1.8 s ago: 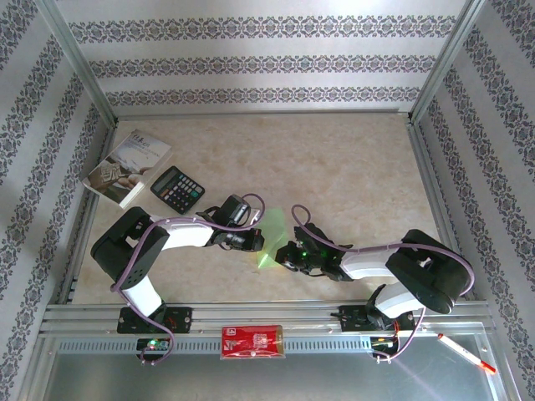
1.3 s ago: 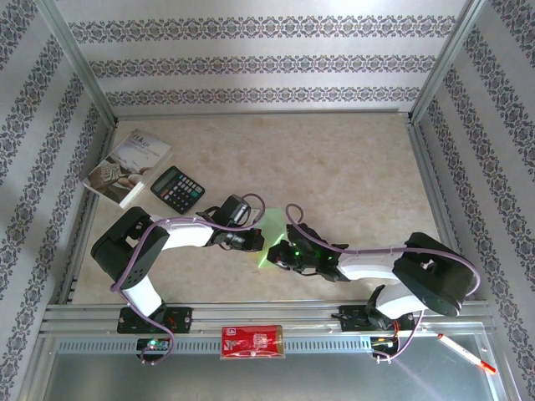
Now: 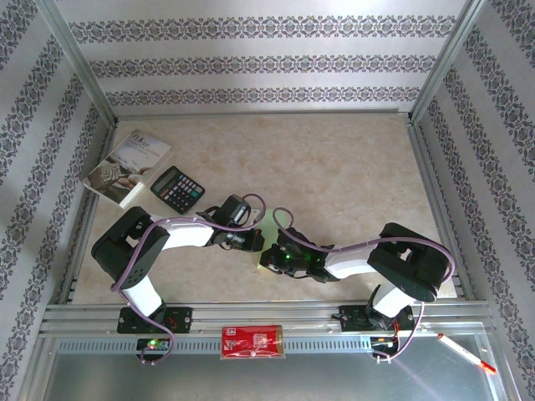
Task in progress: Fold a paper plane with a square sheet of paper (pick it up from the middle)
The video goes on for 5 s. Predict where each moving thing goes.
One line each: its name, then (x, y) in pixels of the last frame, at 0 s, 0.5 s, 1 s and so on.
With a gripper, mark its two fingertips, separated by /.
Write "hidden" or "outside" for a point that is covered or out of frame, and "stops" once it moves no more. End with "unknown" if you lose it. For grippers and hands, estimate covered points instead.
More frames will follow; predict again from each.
robot's right gripper: (261, 262)/(261, 262) (259, 265)/(259, 265) (259, 258)/(259, 258) (258, 259)/(258, 259) (256, 262)/(256, 262) (256, 264)/(256, 264) (256, 264)/(256, 264) (275, 238)/(275, 238) (270, 240)/(270, 240) (273, 240)/(273, 240) (279, 240)/(279, 240)

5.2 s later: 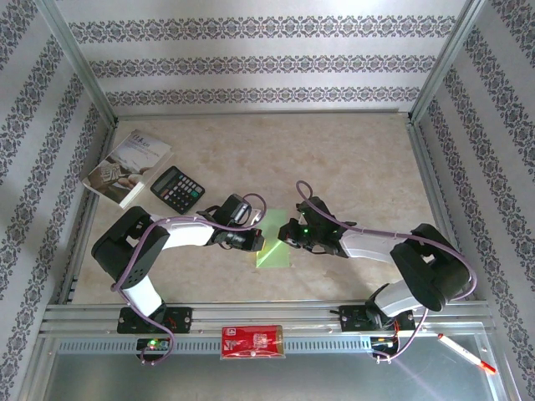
robot's left gripper: (262, 246)/(262, 246) (262, 246)/(262, 246) (262, 246)/(262, 246) (260, 245)/(262, 246) (257, 240)/(262, 242) (266, 260)/(266, 260) (269, 253)/(269, 253) (266, 254)/(266, 254) (268, 257)/(268, 257) stops

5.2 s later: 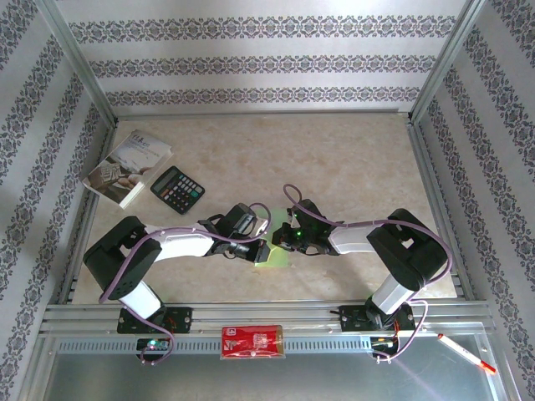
robot's left gripper: (268, 257)/(269, 257) (267, 259)/(267, 259) (265, 260)/(265, 260) (261, 263)/(261, 263) (254, 266)/(254, 266) (262, 258)/(262, 258) stops
robot's right gripper: (273, 242)/(273, 242) (273, 242)/(273, 242) (273, 242)/(273, 242) (273, 243)/(273, 243) (273, 243)/(273, 243) (273, 243)/(273, 243) (273, 243)/(273, 243) (272, 236)/(274, 237) (265, 250)/(265, 250) (268, 248)/(268, 248) (281, 239)/(281, 239)

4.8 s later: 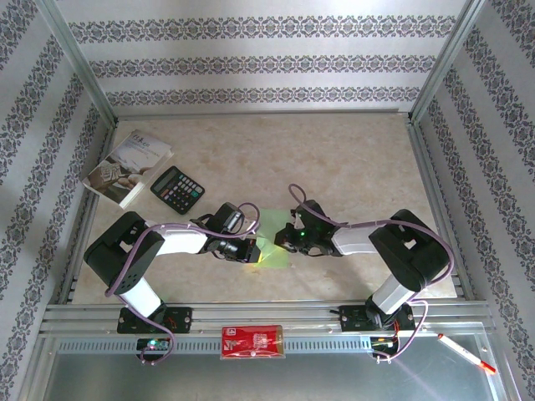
robot's left gripper: (259, 260)/(259, 260) (259, 260)/(259, 260) (259, 260)/(259, 260) (259, 260)/(259, 260) (259, 260)/(259, 260) (257, 254)/(261, 255) (272, 255)/(272, 255) (270, 256)/(270, 256) (261, 261)/(261, 261) (254, 258)/(256, 257) (258, 241)/(259, 241)
robot's right gripper: (275, 243)/(275, 243) (293, 233)/(293, 233) (278, 245)/(278, 245) (277, 244)/(277, 244) (274, 239)/(274, 239) (276, 241)/(276, 241) (275, 240)/(275, 240) (275, 240)/(275, 240) (275, 241)/(275, 241) (274, 239)/(274, 239) (274, 229)/(275, 229)

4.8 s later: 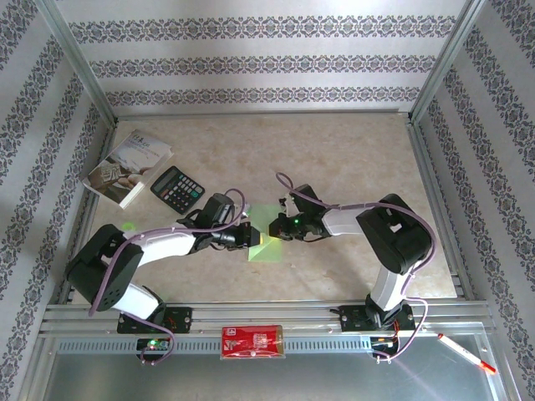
robot's right gripper: (269, 234)/(269, 234) (282, 231)/(285, 232) (282, 241)/(287, 242) (283, 245)/(290, 247) (280, 252)/(288, 253) (276, 257)/(284, 259) (277, 257)/(283, 259) (271, 253)/(276, 255) (270, 249)/(275, 251) (276, 256)/(283, 258) (275, 255)/(281, 257)

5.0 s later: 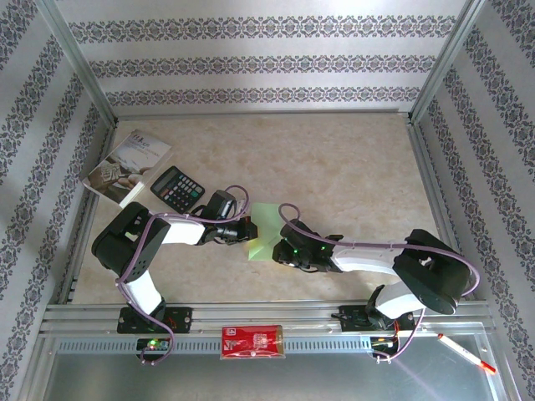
light green paper: (266, 232) (266, 232) (266, 232) (266, 232) (266, 232) (266, 231) (266, 231) (268, 231) (292, 217) (298, 236) (278, 243)
robot's left gripper: (258, 235)/(258, 235) (258, 236)/(258, 236) (259, 236)/(259, 236) (259, 236)/(259, 236) (259, 236)/(259, 236) (259, 236)/(259, 236) (259, 236)/(259, 236) (258, 236)/(260, 235) (249, 214)/(257, 209) (224, 204)/(234, 199) (230, 216)/(240, 210)
robot's right gripper: (275, 255)/(281, 257) (276, 254)/(281, 256) (276, 254)/(281, 256) (275, 253)/(280, 255) (272, 246)/(277, 247) (270, 244)/(276, 247) (271, 250)/(276, 252) (277, 249)/(277, 249) (298, 229)/(298, 229) (293, 240)/(293, 240) (266, 256)/(268, 255)

